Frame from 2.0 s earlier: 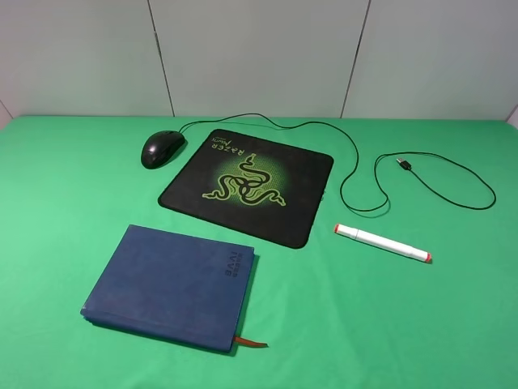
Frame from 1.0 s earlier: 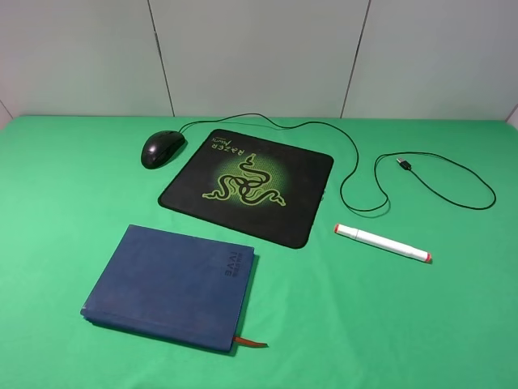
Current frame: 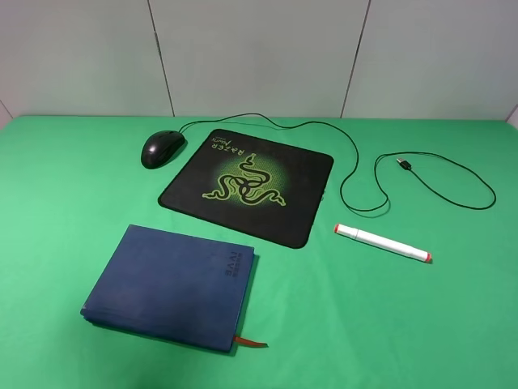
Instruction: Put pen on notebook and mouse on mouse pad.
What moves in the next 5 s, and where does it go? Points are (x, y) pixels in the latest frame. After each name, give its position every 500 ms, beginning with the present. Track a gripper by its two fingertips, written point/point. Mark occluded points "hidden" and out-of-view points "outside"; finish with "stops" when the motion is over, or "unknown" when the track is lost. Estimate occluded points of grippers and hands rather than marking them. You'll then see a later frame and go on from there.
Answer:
black wired mouse: (163, 149) (163, 149) (163, 149) (163, 149) (163, 149) (161, 149) (159, 148) (162, 129) (190, 121) (225, 135) (236, 162)
left gripper: outside (28, 103)/(99, 109) (85, 105)/(142, 112) (120, 126)/(170, 133) (132, 141)/(178, 148) (138, 146)/(178, 151) (143, 147)/(173, 151) (147, 128)/(176, 132) (175, 120)/(206, 124) (211, 132)/(241, 137) (221, 159)/(250, 164)

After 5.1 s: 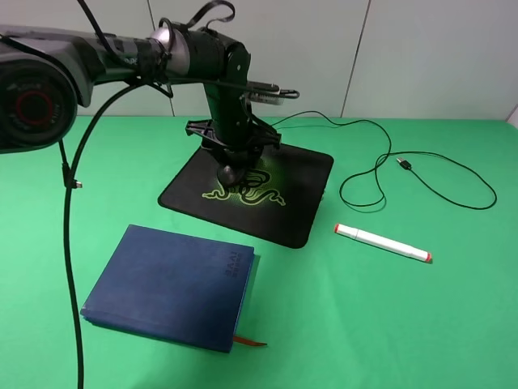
left gripper: (223, 164)/(252, 169) (221, 170)/(256, 175) (213, 169)/(265, 174) (207, 128)/(266, 135) outside outside outside outside outside outside outside

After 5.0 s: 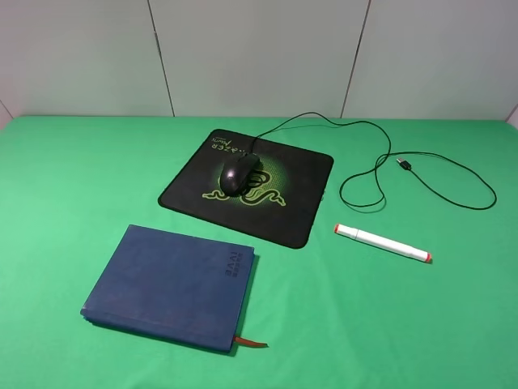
right gripper: outside outside outside outside (445, 206)/(438, 193) (363, 216)/(365, 194) (360, 234)/(366, 209) (356, 252)/(366, 225) (354, 259)/(366, 231) (353, 259)/(365, 232) (358, 249)/(364, 234)

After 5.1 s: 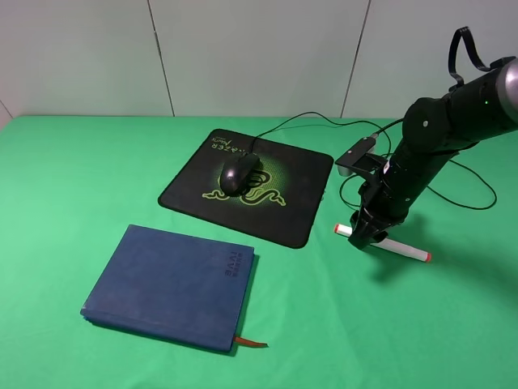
white pen with red ends: (383, 242) (384, 243) (374, 236) (346, 218) (293, 210) (213, 225) (168, 252) (165, 264) (165, 270) stops
right gripper: (359, 246)/(364, 235) (360, 242)/(365, 230) (348, 232)/(354, 220) (317, 213)/(323, 200) (262, 206)/(269, 192) (185, 226)/(192, 211) (144, 256)/(150, 242) (143, 268)/(149, 254) (134, 285)/(153, 247) (133, 295)/(157, 242) (136, 301)/(160, 241)

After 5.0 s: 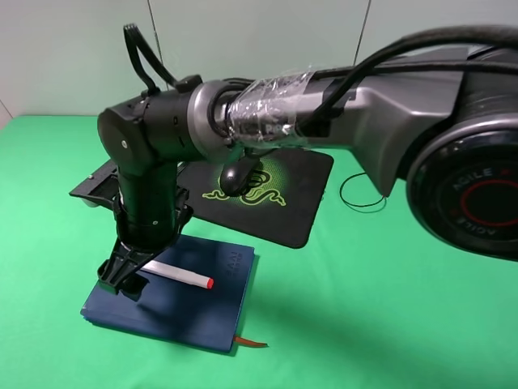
right gripper: (136, 301)/(160, 241) (153, 259)/(178, 212) (170, 216)/(196, 183) (238, 220)/(258, 184) (351, 267)/(369, 197) (440, 313)/(464, 204) (499, 366)/(511, 247) outside outside outside outside

